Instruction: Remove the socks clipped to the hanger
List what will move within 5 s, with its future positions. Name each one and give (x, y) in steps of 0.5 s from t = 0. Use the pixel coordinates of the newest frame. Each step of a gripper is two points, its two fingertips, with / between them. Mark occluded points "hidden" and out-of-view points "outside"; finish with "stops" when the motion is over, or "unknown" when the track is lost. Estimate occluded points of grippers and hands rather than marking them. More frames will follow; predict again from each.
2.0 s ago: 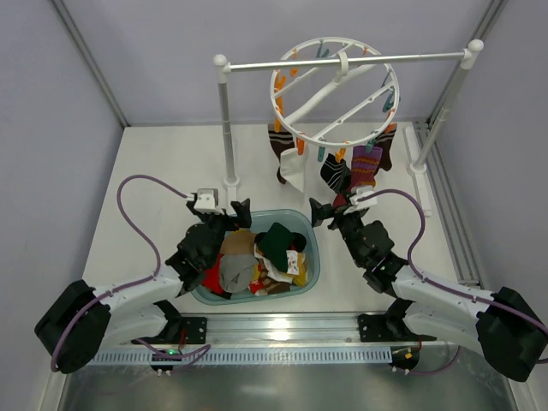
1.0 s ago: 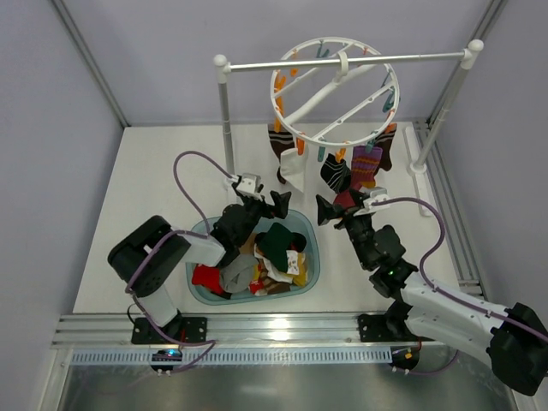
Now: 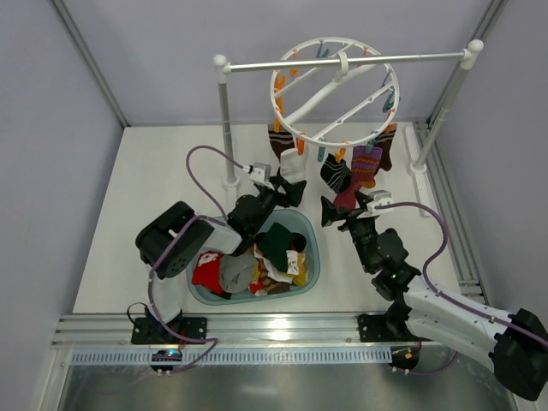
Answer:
white sock: (293, 169) (290, 172) (286, 176) (285, 177) hidden hidden hidden hidden hidden hidden hidden
robot's left gripper: (286, 176)/(304, 180) (295, 190)/(296, 190) (282, 197)/(282, 197) (283, 199)/(283, 199) (283, 199)/(284, 200) (283, 200)/(284, 200) (284, 201)/(284, 201) (284, 201)/(285, 202) (285, 202)/(285, 203) (280, 206)/(280, 206) (268, 201)/(268, 201)
robot's right gripper: (323, 196)/(354, 191) (307, 202)/(337, 192) (275, 191)/(306, 177) (268, 156)/(293, 153) (282, 154)/(300, 157) (292, 148)/(311, 153) (291, 146)/(310, 151) (294, 142)/(310, 147) (302, 141)/(310, 144) (288, 141)/(317, 147) (285, 165)/(315, 165)

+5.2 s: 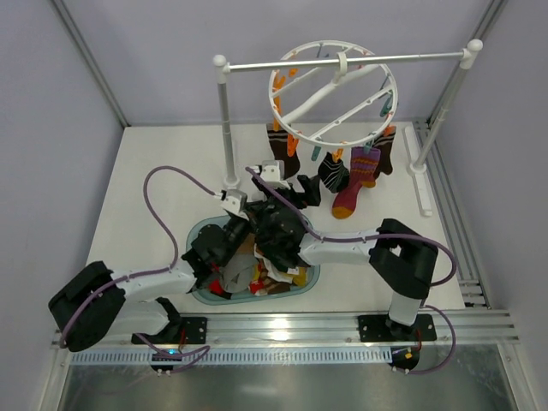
white sock: hidden (267, 213) (261, 234) (247, 249) (237, 254) (232, 257) stops
brown sock with striped cuff: (283, 152) (277, 152) (277, 153) (277, 154) (277, 154) (277, 153) (277, 153) (276, 153) (269, 158) (259, 162) (255, 165)
black sock with white stripes: (333, 173) (331, 172) (331, 172) (333, 173) (331, 173) (331, 173) (332, 173) (332, 174) (339, 173) (344, 173) (346, 171)
purple and orange striped sock: (358, 180) (357, 179) (359, 179) (360, 179) (359, 179) (358, 179) (358, 179) (357, 180) (362, 176) (366, 172) (369, 169)
robot's left gripper: (269, 199)/(269, 199) (268, 203)/(269, 204) (248, 235)/(249, 235) (233, 245)/(237, 246) (227, 236)/(260, 240) (249, 209)/(281, 215) (264, 176)/(295, 181) (264, 157)/(292, 156) (270, 167)/(271, 167) (256, 171)/(256, 171) (252, 174)/(253, 174)
robot's right gripper: (286, 175)/(317, 175) (291, 174)/(327, 172) (308, 191)/(339, 186) (310, 194)/(340, 191) (311, 199)/(341, 195) (315, 202)/(345, 196) (322, 207)/(351, 201) (326, 209)/(355, 202) (317, 215)/(346, 205) (274, 196)/(300, 176) (251, 170)/(276, 152)

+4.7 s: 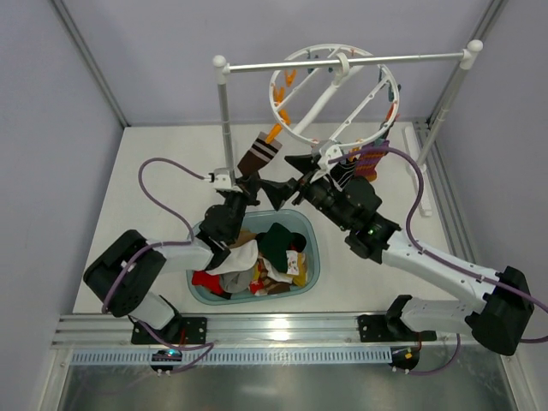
brown sock with striped cuff: (256, 163) (255, 167) (256, 169) (257, 171) (258, 172) (265, 178) (266, 180) (266, 182) (269, 182) (271, 184) (272, 189)
black sock with white stripes: (344, 173) (347, 170) (350, 168) (353, 166) (350, 169) (351, 169) (352, 169) (364, 159) (364, 165) (360, 167) (354, 170)
purple and orange striped sock: (366, 170) (371, 169) (370, 164) (370, 160) (369, 164) (369, 166) (374, 163) (378, 157) (378, 157) (376, 159) (375, 164)
dark brown sock with striped cuff: (383, 143) (386, 145) (382, 141) (378, 137) (383, 138) (382, 139) (384, 136) (382, 125) (383, 127) (382, 131) (381, 137)
robot's left gripper: (254, 171)/(254, 171) (252, 175)/(252, 175) (254, 178)/(255, 178) (253, 182)/(253, 182) (258, 185)/(259, 185) (264, 193)/(265, 193) (266, 194)/(267, 194) (265, 191)/(265, 191) (264, 193)/(265, 193) (270, 199)/(270, 199) (272, 197)/(272, 197)
robot's right gripper: (259, 180)/(285, 158) (254, 160)/(280, 146) (251, 145)/(278, 135) (257, 140)/(285, 134) (252, 131)/(284, 131) (278, 131)/(285, 132) (261, 133)/(293, 134) (269, 140)/(302, 139) (283, 145)/(314, 145) (276, 155)/(309, 154) (272, 139)/(309, 145)

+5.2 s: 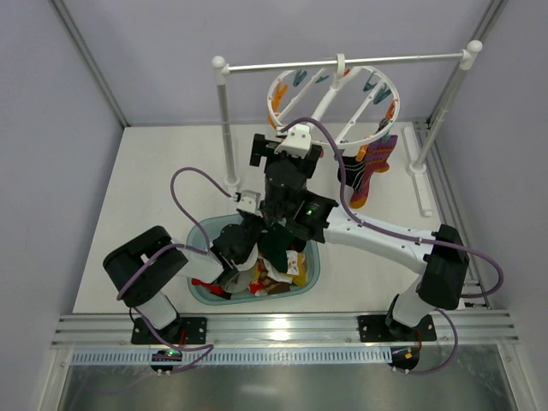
brown sock with striped cuff: (271, 192) (267, 190) (262, 186) (270, 191) (278, 193) (280, 194) (281, 195) (282, 196) (281, 201) (285, 203) (281, 207)
round white clip hanger: (333, 104) (329, 100) (329, 101) (329, 99) (329, 98) (327, 97) (330, 99) (335, 102) (327, 104) (329, 106) (310, 105)
black sock with white stripes: (350, 170) (358, 166) (359, 165) (360, 162) (357, 160) (362, 158) (361, 158) (362, 157) (369, 150) (369, 146) (356, 144)
purple and orange striped sock: (374, 166) (372, 165) (372, 163) (374, 158) (374, 156) (374, 154) (376, 153) (381, 154) (367, 144) (383, 147) (361, 135)
dark brown sock with striped cuff: (381, 140) (379, 136) (378, 136) (378, 133) (377, 130) (375, 128) (376, 127) (382, 127) (361, 128) (374, 128) (355, 125)
robot's left gripper: (274, 197)/(275, 197) (266, 199)/(266, 199) (257, 196)/(258, 196) (270, 206)/(270, 207) (278, 209)/(278, 209) (280, 212)/(280, 212) (282, 214)/(282, 215) (280, 214)/(281, 214) (278, 210)/(279, 210) (285, 222)/(286, 223) (286, 225)/(286, 225)
robot's right gripper: (266, 139)/(304, 146) (261, 147)/(298, 151) (276, 150)/(312, 153) (280, 146)/(315, 150) (274, 140)/(309, 144) (277, 140)/(311, 145) (297, 141)/(302, 142) (281, 142)/(307, 144) (291, 152)/(324, 151) (303, 155)/(330, 151) (294, 160)/(310, 152)

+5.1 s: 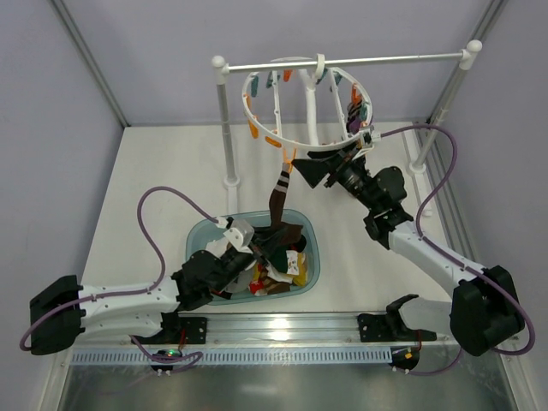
black sock with white stripes: (355, 144) (354, 149) (363, 157) (362, 160) (360, 159) (353, 158) (358, 157) (354, 158) (359, 157) (356, 159) (350, 160)
purple and orange striped sock: (358, 134) (359, 143) (361, 152) (353, 161) stops
dark brown sock with striped cuff: (352, 125) (344, 133) (353, 130) stops
robot's right gripper: (293, 161)/(308, 153) (300, 164)/(321, 153) (269, 150)/(305, 147) (270, 158)/(307, 158) (278, 155)/(308, 156) (285, 149)/(303, 150) (293, 149)/(294, 149) (277, 150)/(311, 152) (280, 152)/(306, 153) (288, 155)/(295, 155) (290, 157)/(298, 157)

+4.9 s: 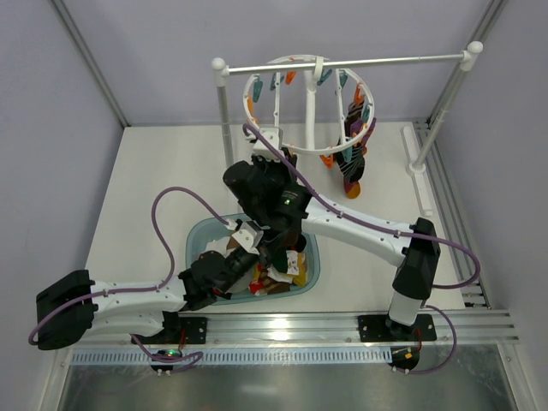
brown sock with striped cuff: (282, 210) (282, 224) (271, 232) (252, 236) (251, 243) (255, 244) stops
black sock with white stripes: (351, 160) (348, 159) (362, 153) (353, 155) (353, 165) (338, 171) (347, 167) (349, 165) (346, 168) stops
dark brown sock with striped cuff: (352, 129) (348, 132) (345, 132) (346, 131) (347, 139) stops
robot's left gripper: (286, 228)/(287, 228) (285, 230)/(286, 231) (277, 226)/(277, 227) (247, 224)/(248, 224) (243, 234)/(243, 234) (234, 238)/(265, 242) (232, 232)/(265, 236) (286, 199)/(315, 213) (316, 185)/(338, 200) (326, 177)/(346, 187) (338, 178)/(340, 178)
robot's right gripper: (288, 156)/(296, 156) (288, 151)/(295, 151) (269, 154)/(305, 153) (297, 175)/(333, 173) (328, 191)/(359, 194) (337, 191)/(367, 195) (341, 193)/(371, 197) (360, 190)/(387, 198) (379, 191)/(402, 203) (377, 192)/(399, 203) (374, 192)/(396, 202)

